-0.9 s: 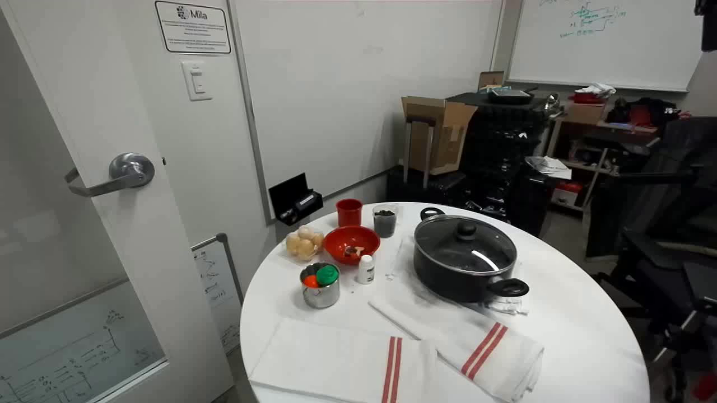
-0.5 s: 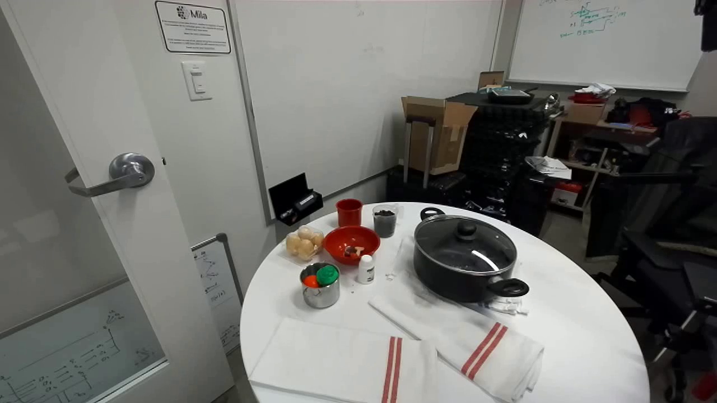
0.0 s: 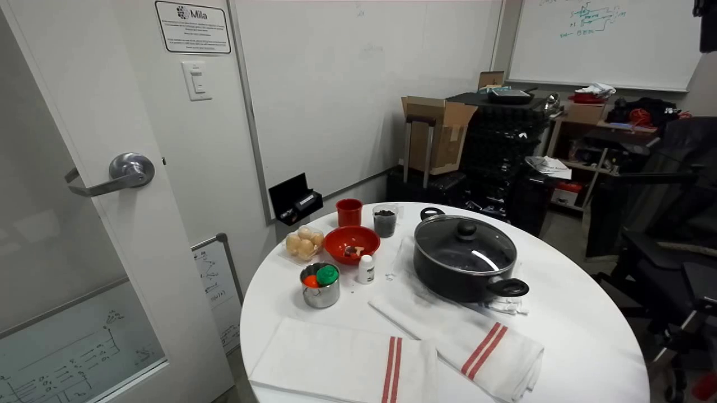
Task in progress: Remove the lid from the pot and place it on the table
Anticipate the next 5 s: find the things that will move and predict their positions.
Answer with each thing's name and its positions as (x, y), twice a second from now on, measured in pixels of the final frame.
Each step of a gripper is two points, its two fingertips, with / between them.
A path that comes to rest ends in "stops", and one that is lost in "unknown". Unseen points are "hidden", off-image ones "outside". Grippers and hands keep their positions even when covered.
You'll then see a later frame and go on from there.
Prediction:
glass pot lid with black knob: (465, 244) (465, 244) (465, 244) (465, 244) (465, 244) (465, 244) (465, 244) (464, 244) (461, 240) (453, 237) (443, 241)
gripper: (714, 49)/outside (642, 93)/(638, 82) (547, 159)/(512, 160) (516, 200)/(475, 202) (508, 218)/(468, 218) (491, 226)/(454, 224) (485, 230)/(449, 226) (476, 231)/(454, 229) (474, 230)/(455, 227) (467, 218)/(448, 214) (453, 209)/(433, 206)

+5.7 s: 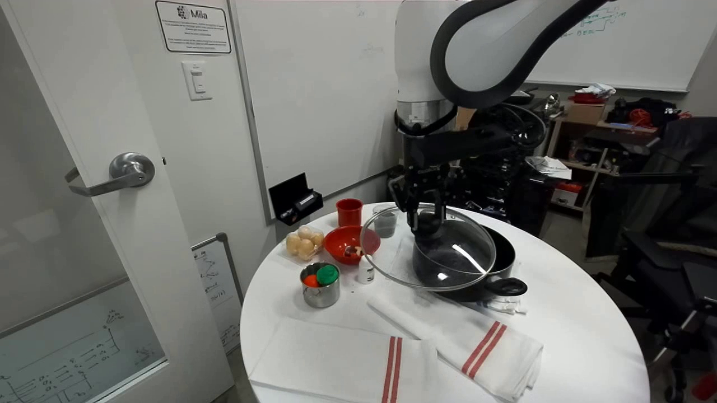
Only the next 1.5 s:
glass pot lid with black knob: (428, 247) (417, 274) (407, 300) (400, 318)
gripper: (437, 221)/(415, 227) (417, 237)/(399, 249) (404, 268)/(389, 282) (405, 299)/(391, 314)

